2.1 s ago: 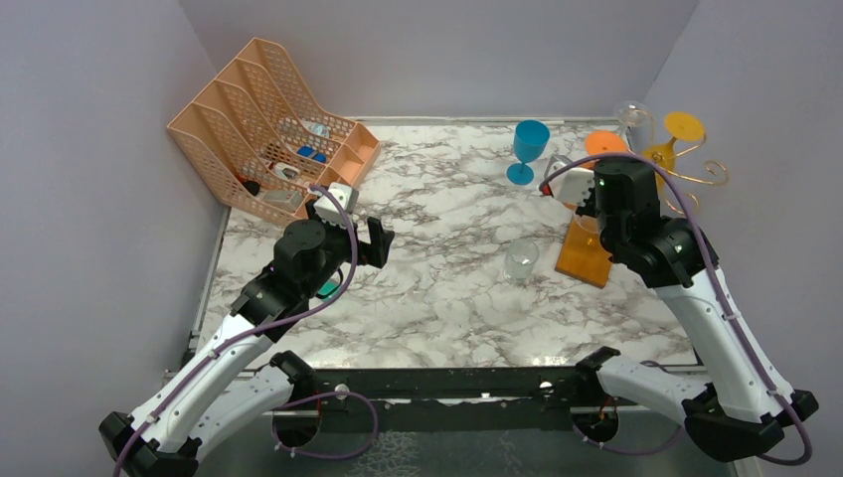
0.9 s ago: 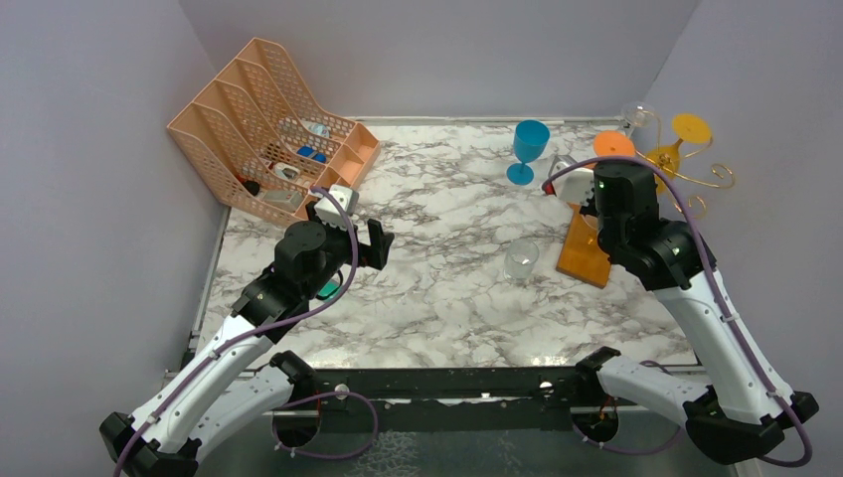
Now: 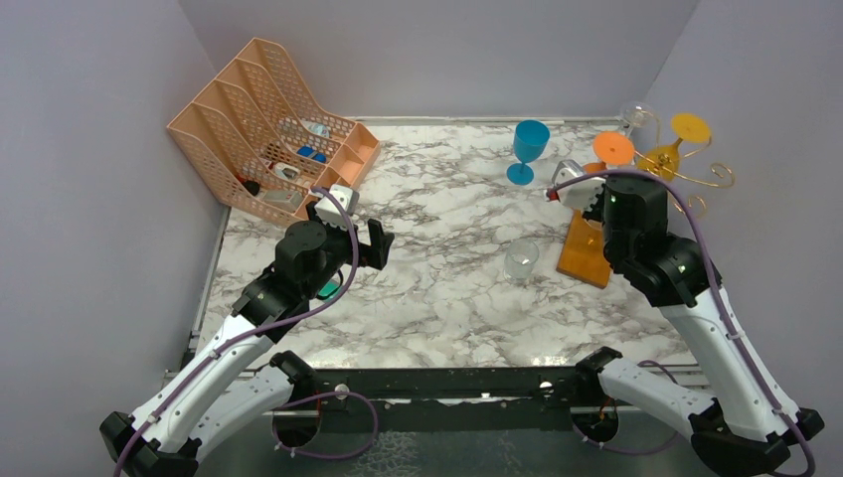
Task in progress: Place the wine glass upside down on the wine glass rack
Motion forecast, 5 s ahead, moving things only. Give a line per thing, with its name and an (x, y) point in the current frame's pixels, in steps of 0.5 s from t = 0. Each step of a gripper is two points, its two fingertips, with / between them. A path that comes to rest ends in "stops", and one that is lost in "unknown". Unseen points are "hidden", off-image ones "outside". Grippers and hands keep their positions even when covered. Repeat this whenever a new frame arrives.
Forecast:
orange wine glass: (595, 174) (592, 177) (588, 181) (587, 183) stops
yellow wine glass: (666, 154) (663, 153) (658, 152) (656, 152) stops
clear wine glass: (632, 130) (631, 131) (629, 132) (624, 133) (618, 134) (614, 134) stops
robot's left gripper: (354, 221)/(393, 233) (354, 221)/(393, 233) (355, 221)/(393, 233) (402, 222)/(430, 229) (425, 229)/(449, 233) (422, 228)/(447, 232) stops
robot's right gripper: (643, 180)/(643, 179) (637, 184)/(640, 180) (637, 185)/(637, 185) (639, 181)/(639, 181) (639, 186)/(639, 186) (640, 191)/(640, 191) (639, 192)/(640, 191) (639, 196)/(641, 192) (642, 200)/(648, 193) (640, 208)/(647, 198) (624, 211)/(642, 191)

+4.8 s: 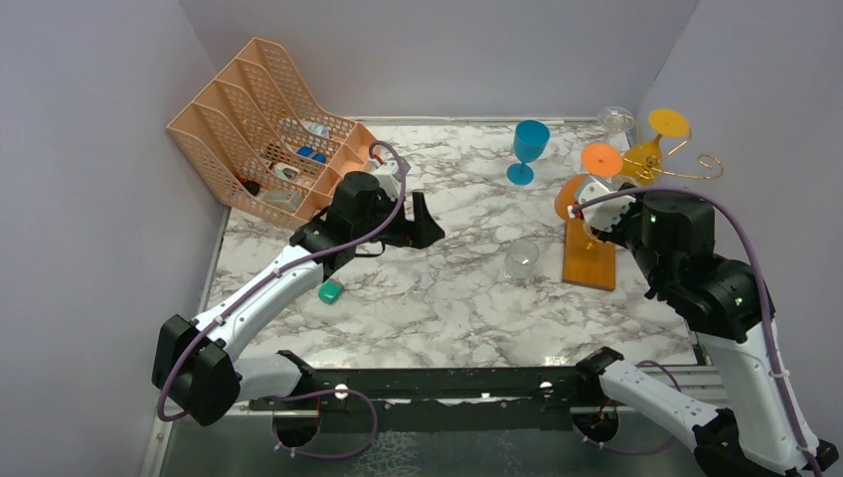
orange wine glass: (582, 187) (585, 188) (582, 187) (582, 187) (582, 187) (582, 187) (583, 185) (585, 183) (586, 182) (594, 186) (602, 190)
clear wine glass: (597, 233) (598, 248) (574, 249) (547, 251) (540, 250) (542, 249) (539, 248) stops
robot's left gripper: (418, 228)/(444, 233) (418, 230)/(444, 235) (416, 231)/(442, 236) (410, 226)/(438, 231) (417, 210)/(443, 216) (406, 199)/(434, 209) (406, 210)/(435, 223) (396, 203)/(427, 215) (386, 200)/(418, 211) (391, 202)/(423, 214) (392, 203)/(424, 215)
robot's right gripper: (633, 211)/(648, 194) (615, 203)/(637, 184) (601, 178)/(627, 167) (562, 168)/(576, 167) (542, 197)/(553, 196) (565, 170)/(578, 171) (538, 228)/(546, 230) (521, 247)/(528, 248) (525, 261)/(535, 263) (539, 244)/(561, 259) (551, 246)/(567, 259)

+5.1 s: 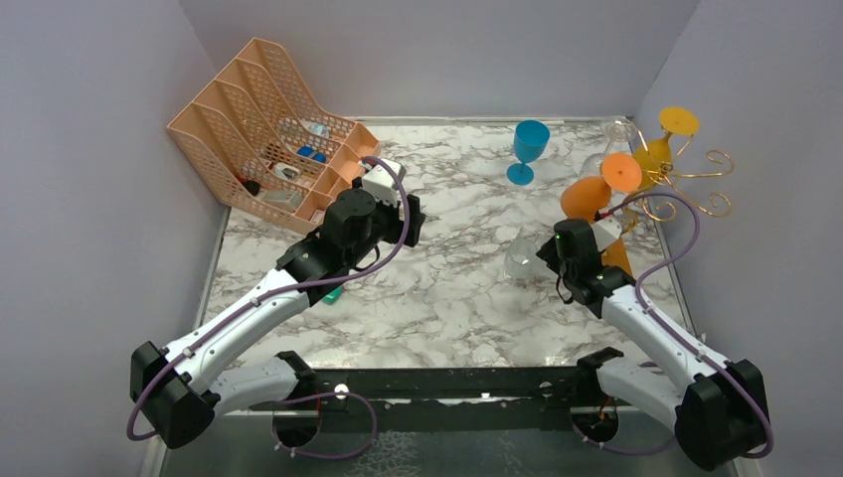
gold wine glass rack with wooden base: (641, 211) (641, 211) (641, 211) (641, 211) (639, 211) (634, 211) (628, 211) (621, 212) (615, 212) stops
orange wine glass: (597, 190) (599, 188) (597, 182) (595, 177) (592, 168) (587, 155) (583, 148) (589, 173) (594, 195) stops
yellow wine glass: (657, 152) (657, 152) (657, 152) (657, 152) (657, 152) (657, 154) (657, 156) (654, 158) (651, 160) (647, 167) (643, 170)
clear wine glass: (533, 248) (532, 248) (527, 245) (519, 239) (511, 234) (505, 229) (499, 226) stops
robot's right gripper: (547, 244)/(563, 258) (542, 243)/(563, 258) (533, 237)/(554, 249) (518, 230)/(533, 239) (514, 227)/(521, 233) (510, 216)/(510, 216) (487, 204)/(496, 207) (479, 211)/(490, 212) (475, 206)/(487, 206) (470, 209)/(494, 207) (463, 204)/(487, 201)

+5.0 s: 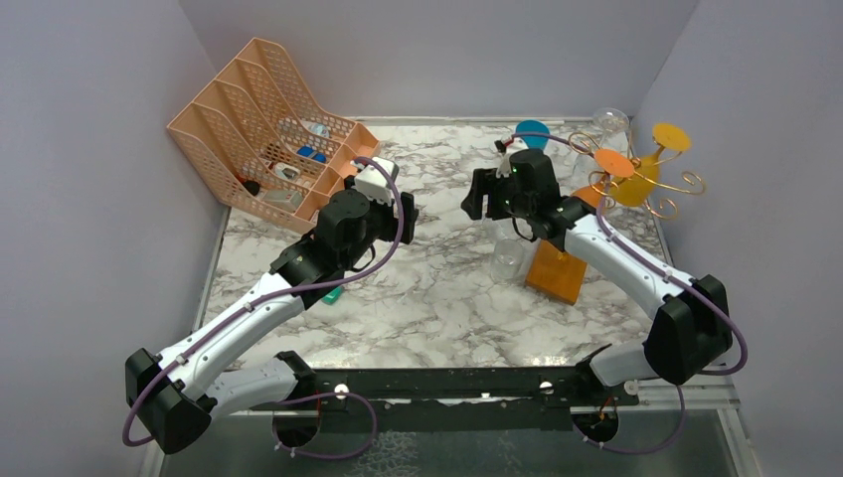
gold wine glass rack with wooden base: (609, 215) (599, 218) (590, 221) stops
orange wine glass: (593, 191) (579, 188) (567, 186) stops
yellow wine glass: (643, 170) (639, 176) (635, 181) (637, 183) (639, 186) (639, 186) (640, 187) (640, 187) (636, 183) stops
robot's left gripper: (385, 199)/(417, 210) (384, 201)/(417, 212) (384, 201)/(417, 212) (385, 202)/(418, 213) (386, 203)/(418, 213) (386, 203)/(419, 213) (398, 205)/(427, 214) (474, 125)/(492, 131) (524, 143)/(538, 145) (533, 151)/(546, 151) (546, 160)/(560, 156)
robot's right gripper: (463, 204)/(487, 200) (460, 225)/(482, 222) (464, 232)/(485, 229) (461, 243)/(479, 240) (463, 244)/(482, 239) (464, 247)/(480, 242) (464, 249)/(479, 243) (465, 252)/(479, 245) (463, 256)/(476, 248) (464, 260)/(475, 253) (465, 262)/(476, 255)

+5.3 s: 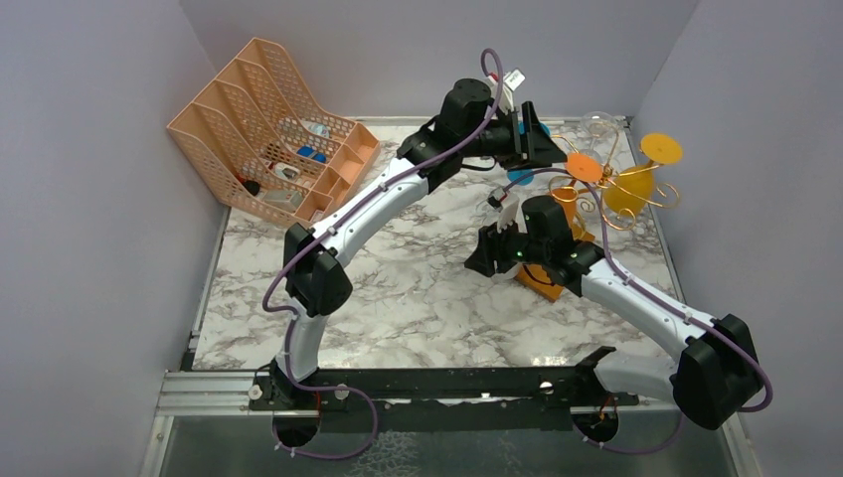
orange wine glass: (568, 192) (568, 189) (569, 184) (570, 180) (569, 176) (567, 171) (564, 167) (562, 167) (555, 162) (549, 159) (544, 159)
robot's left gripper: (552, 162)/(565, 157) (562, 166)/(573, 161) (565, 168)/(572, 164) (571, 161)/(571, 161) (572, 156)/(572, 156) (570, 153)/(570, 153) (568, 151)/(568, 151) (563, 149)/(563, 149) (557, 147)/(557, 147) (551, 143)/(551, 143) (548, 141)/(548, 141)
robot's right gripper: (465, 263)/(476, 255) (465, 263)/(476, 255) (465, 264)/(476, 256) (465, 263)/(476, 255) (467, 264)/(478, 254) (469, 264)/(481, 252) (471, 264)/(484, 251) (464, 270)/(471, 259) (469, 272)/(472, 264) (482, 262)/(481, 255) (505, 246)/(501, 233)

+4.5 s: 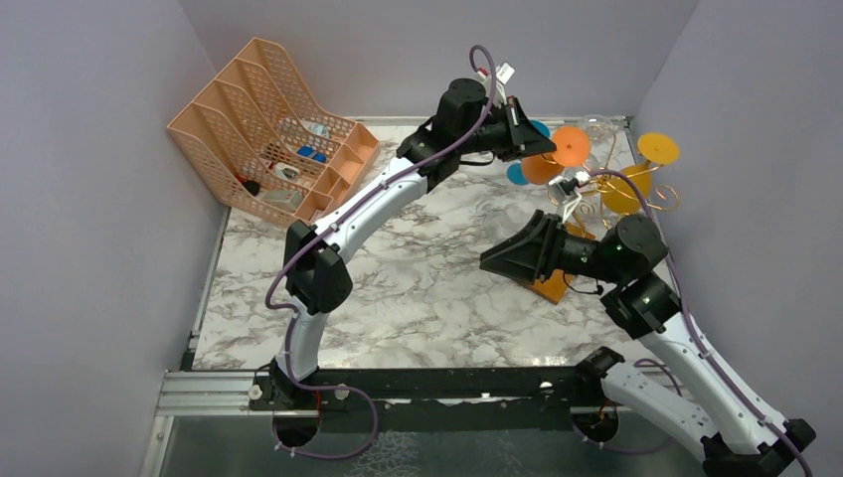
orange wine glass: (549, 159) (544, 159) (538, 158) (534, 162) (538, 172) (541, 182) stops
robot's left gripper: (552, 144)/(552, 144) (548, 141)/(548, 141) (537, 140)/(537, 140) (531, 145)/(531, 145) (526, 154)/(527, 153) (519, 161)/(527, 156) (487, 167)/(501, 164) (464, 196)/(477, 198) (472, 217)/(481, 223) (506, 252)/(507, 270) (511, 265)/(508, 278)
robot's right gripper: (482, 262)/(481, 255) (503, 248)/(498, 236) (536, 216)/(534, 200) (531, 206)/(535, 193) (529, 203)/(536, 191) (532, 204)/(539, 193) (530, 206)/(540, 195) (534, 205)/(547, 193) (537, 207)/(551, 195) (543, 211)/(557, 199) (552, 208)/(567, 196)

